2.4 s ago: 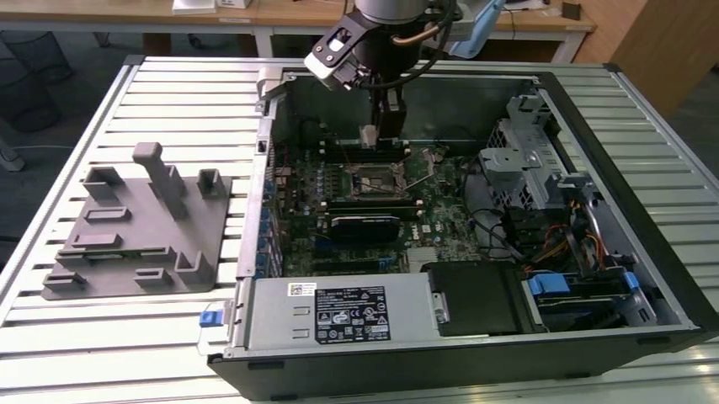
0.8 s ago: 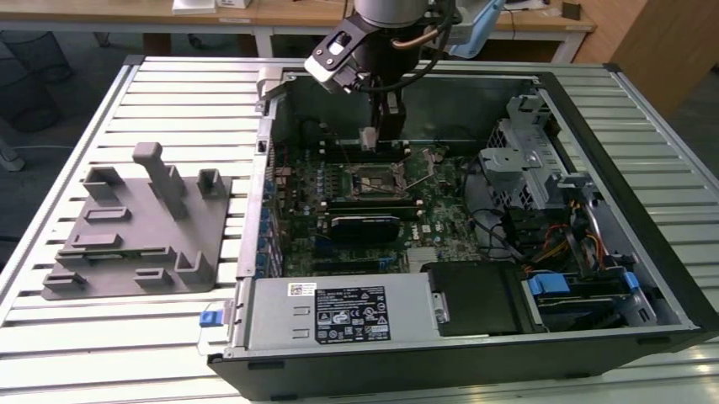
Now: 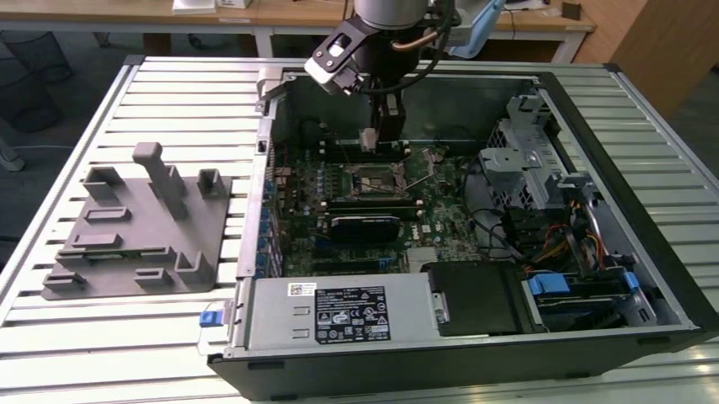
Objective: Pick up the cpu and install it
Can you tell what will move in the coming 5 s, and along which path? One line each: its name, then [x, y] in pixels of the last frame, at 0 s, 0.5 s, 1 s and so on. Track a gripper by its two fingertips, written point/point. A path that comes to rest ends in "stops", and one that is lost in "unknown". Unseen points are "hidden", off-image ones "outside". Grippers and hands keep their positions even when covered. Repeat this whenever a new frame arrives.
square silver CPU: [376, 139] [376, 140] [376, 141] [377, 143] [378, 145] [378, 147] [379, 150] [379, 151] stops
gripper: [382, 166]/[378, 144] [382, 167]/[378, 145] [382, 167]/[377, 146] [382, 167]/[378, 146] [384, 170]/[379, 148] [385, 172]/[380, 151] [384, 175]/[380, 153] [384, 176]/[379, 155] stops

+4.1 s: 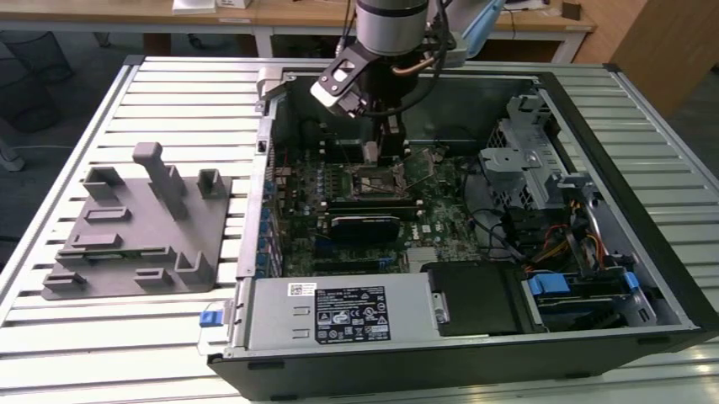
square silver CPU: [379, 153] [378, 155] [378, 157] [378, 159] [378, 161] [377, 162] [377, 163] stops
gripper: [384, 177]/[379, 156] [384, 178]/[379, 157] [384, 181]/[379, 160] [383, 183]/[379, 162] [383, 185]/[378, 164] [383, 187]/[378, 166] [383, 188]/[378, 167] [382, 189]/[378, 168] stops

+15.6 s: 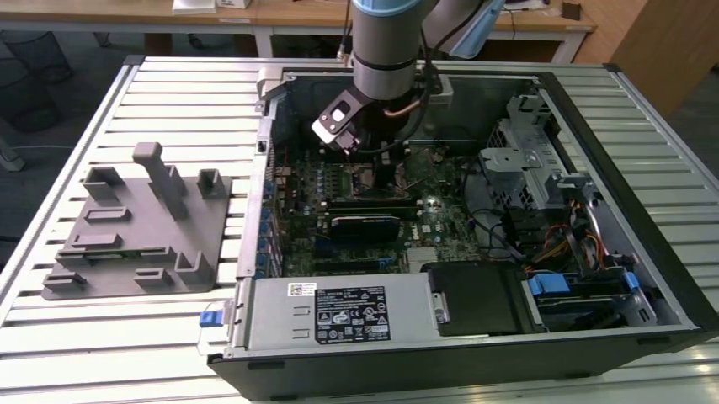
gripper: [380, 200]/[376, 176] [380, 196]/[377, 175] [379, 191]/[377, 179] [378, 190]/[377, 181] [377, 190]/[375, 181] [377, 189]/[376, 180] [377, 184]/[377, 183] stops

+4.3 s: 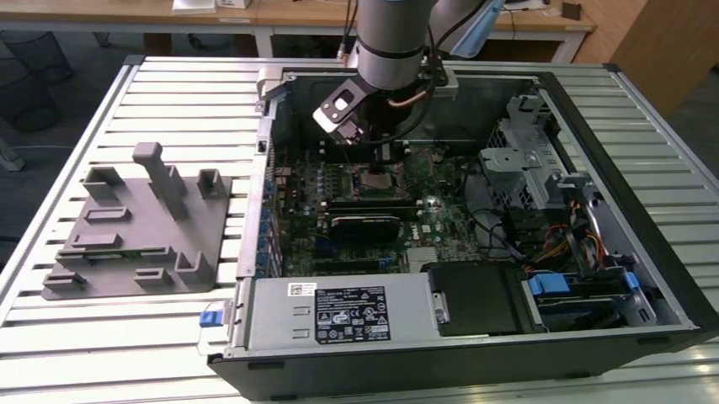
gripper: [377, 183]/[377, 183] [377, 182]/[377, 182] [377, 181]/[377, 180] [377, 179]/[377, 179] [377, 177]/[377, 177] [377, 174]/[377, 174] [378, 170]/[378, 170] [379, 164]/[379, 164] stops

